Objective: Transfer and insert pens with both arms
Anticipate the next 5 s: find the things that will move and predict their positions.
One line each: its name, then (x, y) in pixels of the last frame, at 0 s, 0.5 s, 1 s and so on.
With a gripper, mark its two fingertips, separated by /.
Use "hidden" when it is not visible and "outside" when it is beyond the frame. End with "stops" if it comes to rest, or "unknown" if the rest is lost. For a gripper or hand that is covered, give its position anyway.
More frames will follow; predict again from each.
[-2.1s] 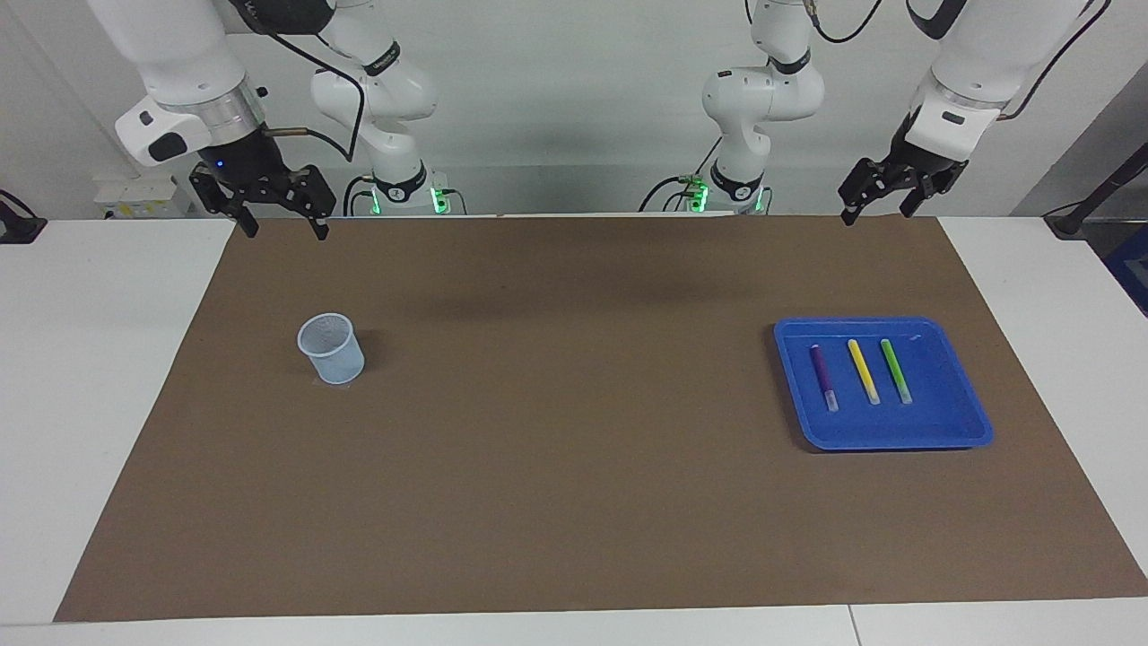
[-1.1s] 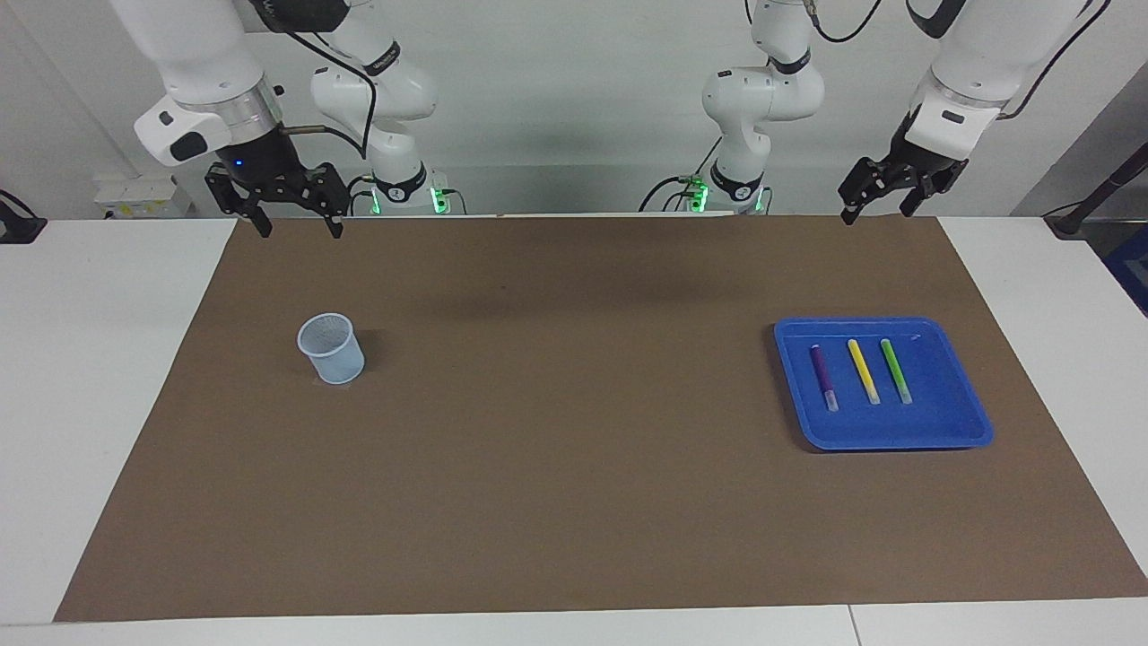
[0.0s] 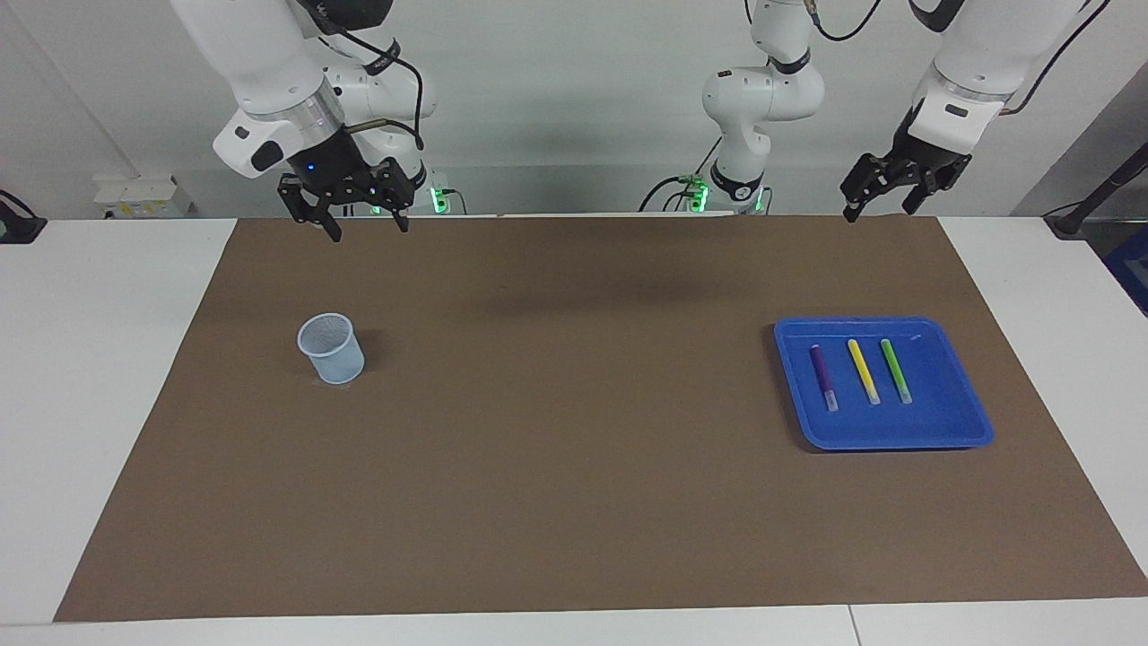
robot's left gripper: (852, 217)/(907, 209) (852, 217)/(907, 209) (852, 217)/(907, 209) (848, 219)/(902, 211) (834, 239)/(885, 232) (817, 270)/(865, 263) (811, 318)/(857, 313) (823, 346)/(865, 342) (814, 368)/(858, 364) (809, 388)/(849, 384) (812, 390)/(844, 387)
robot's right gripper: (341, 238)/(403, 229) (371, 250)/(429, 238) (416, 257)/(470, 245) (446, 271)/(499, 258) (477, 297)/(528, 287) stops

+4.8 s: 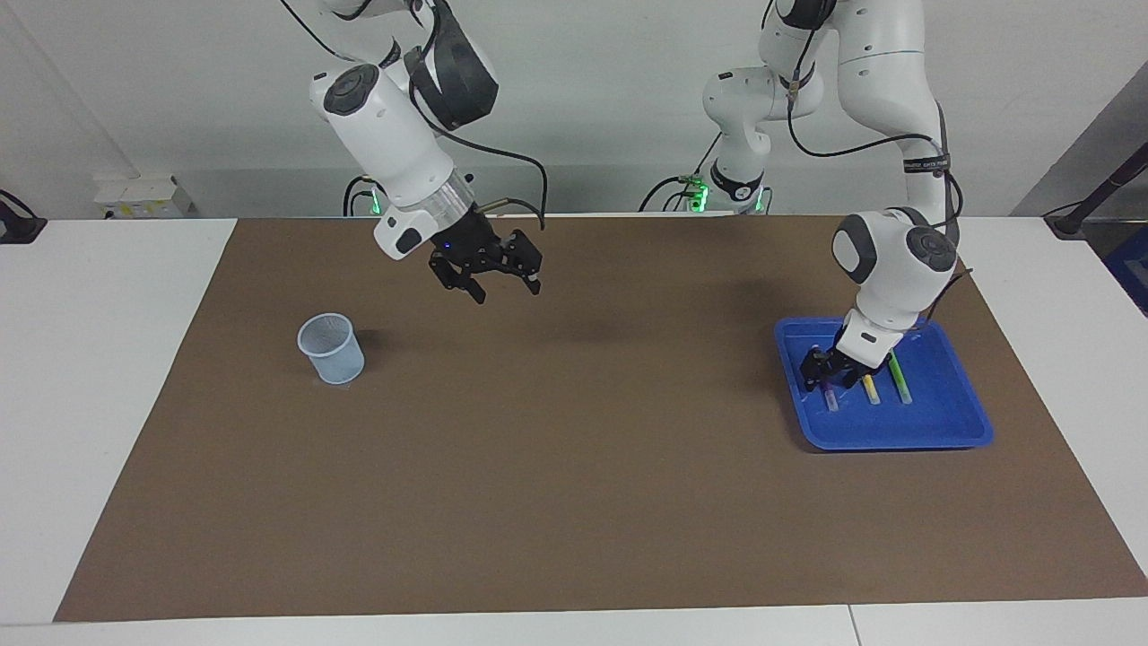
purple pen: (823, 377) (827, 379) (827, 377) (826, 355) (815, 330) (789, 307) (760, 282) (742, 267) (727, 255) (720, 250) (717, 248)
robot's left gripper: (810, 390)/(846, 386) (826, 391)/(835, 391) (826, 391)/(834, 390) (839, 369)/(847, 368) (820, 342)/(824, 337) (797, 320)/(797, 313) (769, 297)/(767, 289) (750, 282)/(747, 274) (734, 268)/(732, 260) (727, 263)/(725, 255) (727, 261)/(725, 253)
robot's right gripper: (485, 301)/(535, 292) (485, 301)/(535, 292) (487, 300)/(538, 291) (487, 300)/(538, 291) (500, 295)/(549, 285) (529, 288)/(576, 276) (602, 263)/(649, 247) (669, 228)/(718, 202) (691, 247)/(736, 224) (702, 250)/(729, 236) (701, 254)/(728, 241)

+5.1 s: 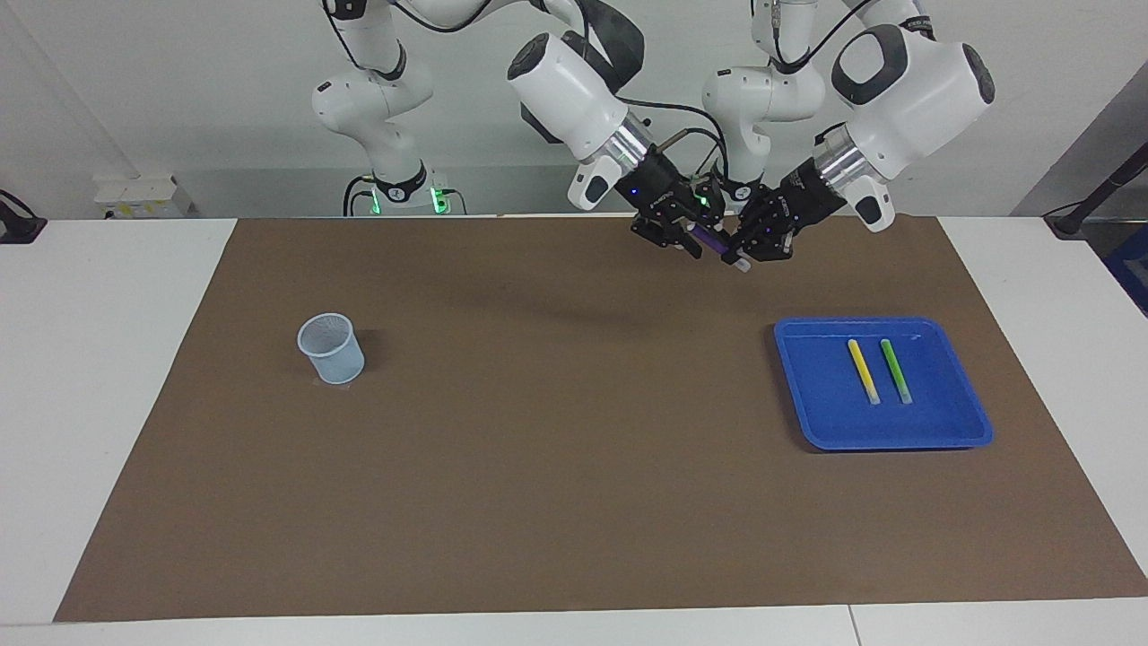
purple pen: (717, 248) (717, 246) (717, 246) (717, 246) (715, 246) (673, 260) (595, 273) (478, 278) (343, 288) (316, 317) (326, 339)
robot's left gripper: (727, 260)/(725, 253) (727, 260)/(725, 252) (726, 259)/(725, 251) (727, 259)/(725, 251) (728, 263)/(725, 244) (745, 265)/(738, 226) (789, 259)/(810, 242) (836, 259)/(877, 256) (857, 280)/(901, 283) (861, 329)/(901, 330) (861, 359)/(900, 359)
robot's right gripper: (702, 255)/(727, 243) (706, 252)/(728, 242) (709, 251)/(726, 243) (712, 250)/(721, 246) (710, 251)/(719, 247) (673, 269)/(683, 265) (603, 287)/(612, 283) (481, 291)/(490, 287) (324, 296)/(334, 291) (317, 325)/(326, 320) (313, 332)/(327, 326)

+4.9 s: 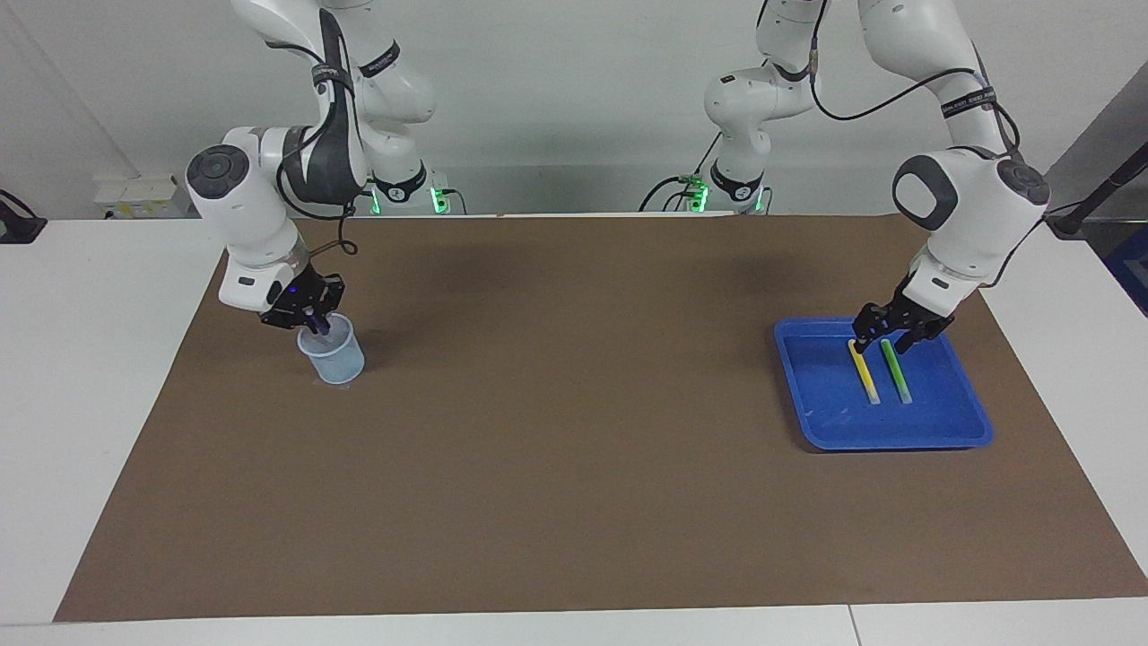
purple pen: (321, 330) (337, 362) stops
yellow pen: (863, 371) (863, 371) (863, 371) (863, 371) (863, 371) (869, 369) (860, 359) (843, 341) (813, 313) (780, 299) (755, 275)
robot's left gripper: (861, 352)/(899, 352) (864, 376)/(902, 375) (862, 389)/(896, 388) (859, 390)/(891, 390) (863, 393)/(885, 392) (876, 391)/(884, 391) (866, 383)/(873, 381) (856, 367)/(861, 363) (828, 335)/(830, 329) (793, 318)/(791, 311) (769, 293)/(767, 285)
robot's right gripper: (317, 331)/(326, 327) (304, 332)/(336, 317) (336, 310)/(367, 294) (399, 304)/(435, 286) (431, 297)/(477, 278) (486, 287)/(531, 267) (480, 275)/(524, 250) (565, 252)/(610, 232) (596, 246)/(640, 226) (612, 251)/(656, 229) (646, 240)/(691, 215)

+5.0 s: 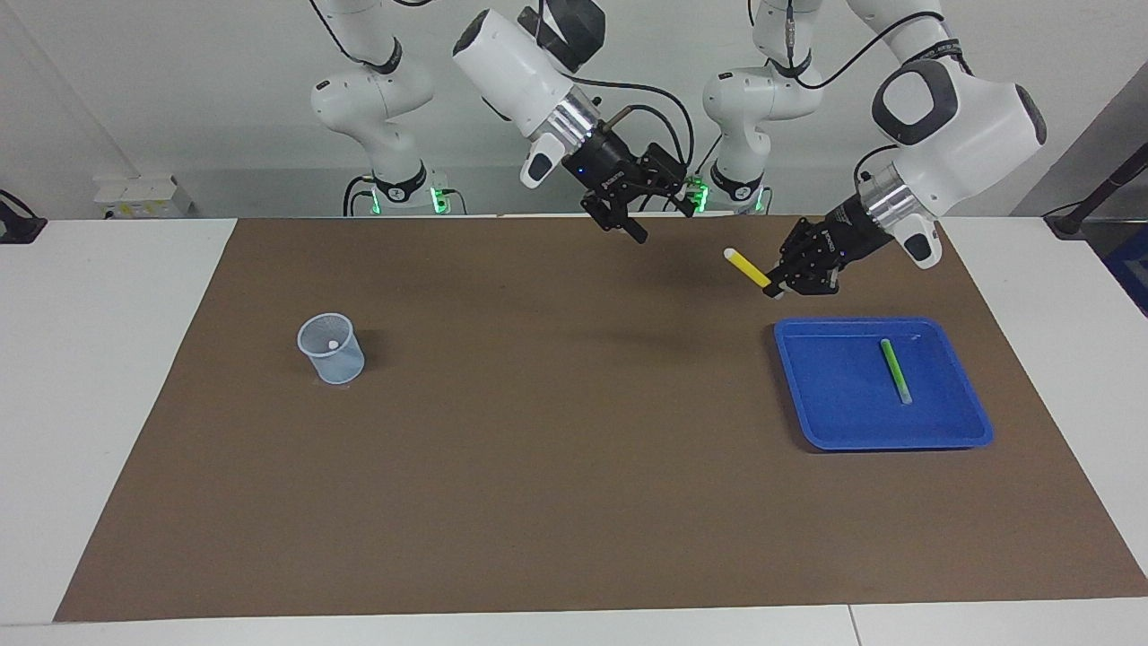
yellow pen: (755, 275) (743, 261) (737, 252) (728, 247) (728, 246) (727, 248) (719, 251) (688, 261) (599, 274) (468, 289) (352, 314)
robot's left gripper: (769, 293)/(767, 285) (753, 275)/(751, 267) (752, 269)/(750, 261) (743, 265)/(740, 257) (743, 264)/(741, 256) (743, 264)/(741, 256) (745, 267)/(740, 250) (753, 270)/(748, 233) (785, 259)/(806, 239) (837, 255)/(877, 248) (871, 281)/(917, 281)
robot's right gripper: (646, 240)/(691, 215) (688, 245)/(732, 218) (702, 248)/(742, 225) (712, 255)/(745, 236) (717, 256)/(741, 242) (725, 254)/(734, 249) (724, 256)/(733, 251) (693, 276)/(702, 270) (601, 287)/(610, 281) (475, 299)/(485, 294) (349, 327)/(358, 320)

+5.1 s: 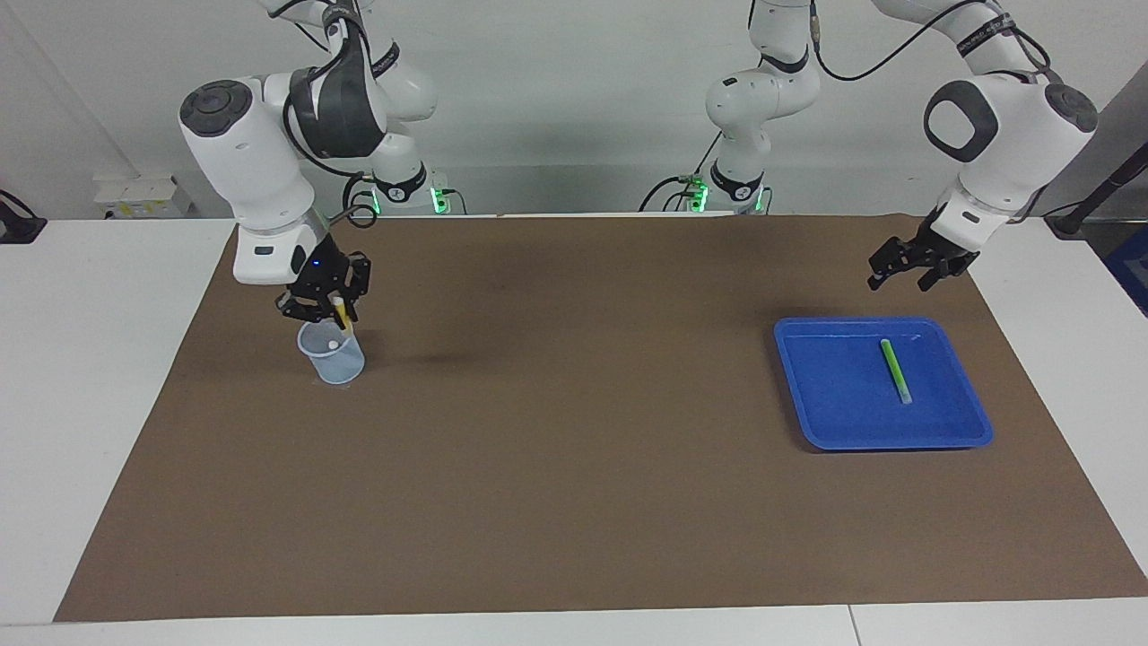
yellow pen: (343, 316) (336, 313) (334, 319) (332, 341) (330, 361) stops
green pen: (895, 370) (895, 370) (895, 370) (895, 370) (895, 370) (895, 370) (897, 370) (895, 365) (870, 337) (823, 291) (786, 251)
robot's left gripper: (876, 287)/(923, 287) (883, 321)/(931, 324) (881, 350)/(928, 353) (878, 368)/(925, 371) (881, 376)/(924, 379) (886, 379)/(924, 382) (900, 384)/(910, 384) (896, 380)/(904, 380) (874, 351)/(881, 348) (828, 304)/(832, 298) (794, 265)/(794, 258)
robot's right gripper: (343, 326)/(352, 320) (336, 317)/(345, 311) (336, 327)/(344, 321) (334, 334)/(348, 326) (319, 331)/(350, 312) (372, 313)/(406, 293) (462, 291)/(496, 273) (541, 268)/(576, 251) (567, 257)/(612, 234) (581, 253)/(629, 230) (636, 245)/(683, 218)

